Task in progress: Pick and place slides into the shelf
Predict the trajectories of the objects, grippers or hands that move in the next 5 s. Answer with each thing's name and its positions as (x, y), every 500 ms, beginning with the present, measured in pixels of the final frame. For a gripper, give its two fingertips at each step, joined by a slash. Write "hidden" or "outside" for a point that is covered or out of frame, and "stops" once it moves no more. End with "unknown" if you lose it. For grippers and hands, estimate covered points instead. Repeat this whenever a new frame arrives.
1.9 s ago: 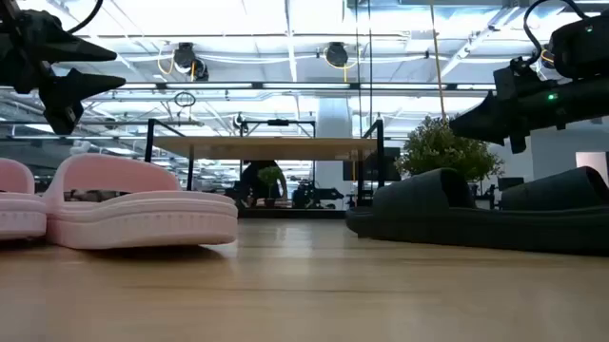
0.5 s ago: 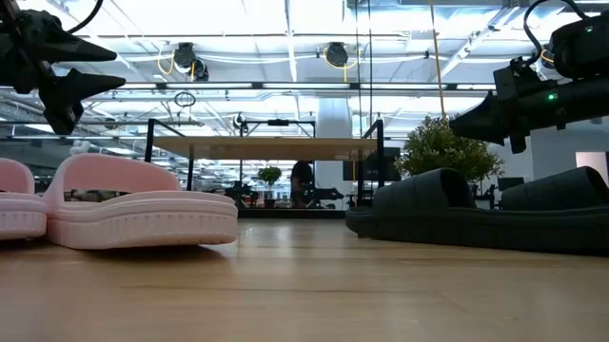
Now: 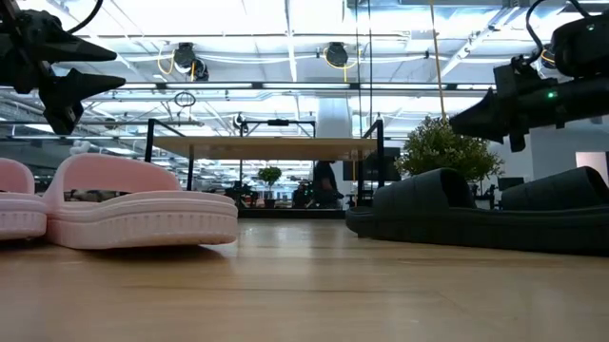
robot's left gripper: (123, 78)/(115, 55) (128, 56)/(122, 32) outside outside outside outside outside outside outside outside outside
robot's right gripper: (451, 129)/(454, 134) (453, 69)/(452, 82) outside outside outside outside outside outside outside outside outside

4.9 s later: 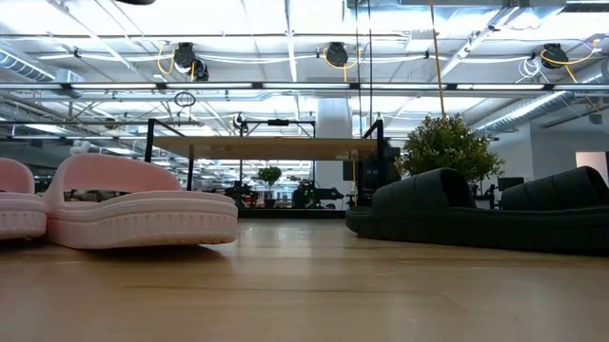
pink slide sandal: (15, 200) (15, 200) (15, 200) (8, 200) (5, 165) (6, 106) (156, 34) (249, 3) (218, 23) (216, 34) (221, 62)
robot's left gripper: outside outside outside outside outside outside outside outside (213, 16)/(213, 16) (223, 27)/(223, 27) (226, 58)/(226, 58)

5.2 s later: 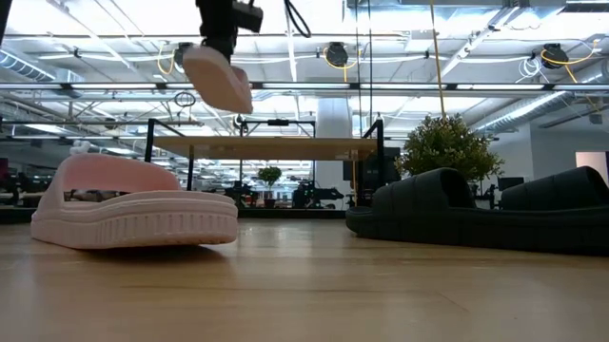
pink slide sandal: (219, 80) (213, 96) (211, 98) (208, 110) (207, 115) (205, 120) (201, 124) (199, 126) stops
robot's left gripper: (229, 74)/(229, 74) (220, 82)/(220, 82) (217, 88)/(217, 88) (214, 105)/(214, 105) (213, 109)/(213, 109) (208, 119)/(208, 119) (209, 119)/(209, 119) (207, 120)/(207, 120) (205, 121)/(205, 123) (204, 120)/(204, 125) (205, 105)/(205, 112)

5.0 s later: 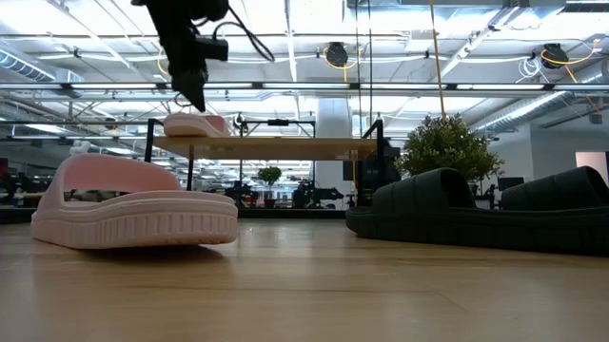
robot's left gripper: (205, 105)/(205, 112) (185, 68)/(185, 70) (163, 39)/(158, 23) (125, 48)/(125, 22) (130, 89)/(132, 68) (128, 135)/(135, 126) (125, 139)/(133, 135) (108, 159)/(113, 158) (105, 165)/(110, 168) (110, 169)/(111, 170) (113, 179)/(116, 182)

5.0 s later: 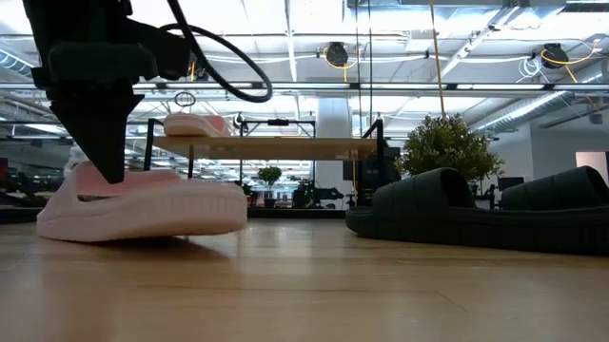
pink slide sandal: (139, 204) (134, 188) (145, 98) (222, 13) (246, 7) (252, 17) (261, 36) (255, 57) (252, 78) (248, 99) (245, 112)
robot's left gripper: (113, 179)/(116, 182) (115, 172)/(115, 172) (152, 83)/(152, 83) outside outside outside (266, 31)/(266, 31) (254, 61)/(254, 61) (252, 86)/(252, 86) (248, 100)/(248, 100) (248, 101)/(248, 101)

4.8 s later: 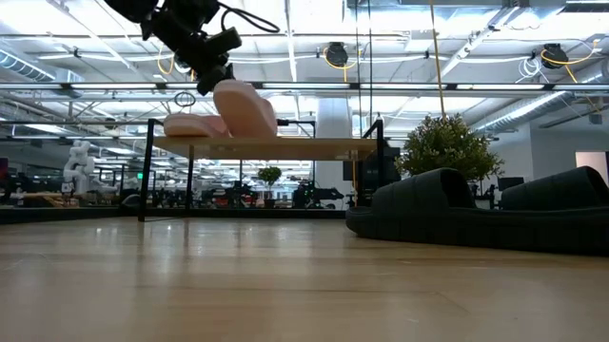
pink slide sandal: (245, 111) (243, 114) (241, 121) (242, 123) (243, 122) (242, 123) stops
robot's left gripper: (248, 101)/(248, 101) (248, 105)/(248, 105) (243, 118)/(243, 118) (244, 117)/(244, 117) (243, 117)/(243, 117) (242, 119)/(242, 119) (240, 118)/(240, 122) (238, 117)/(239, 122) (235, 105)/(237, 110) (222, 34)/(226, 38) outside

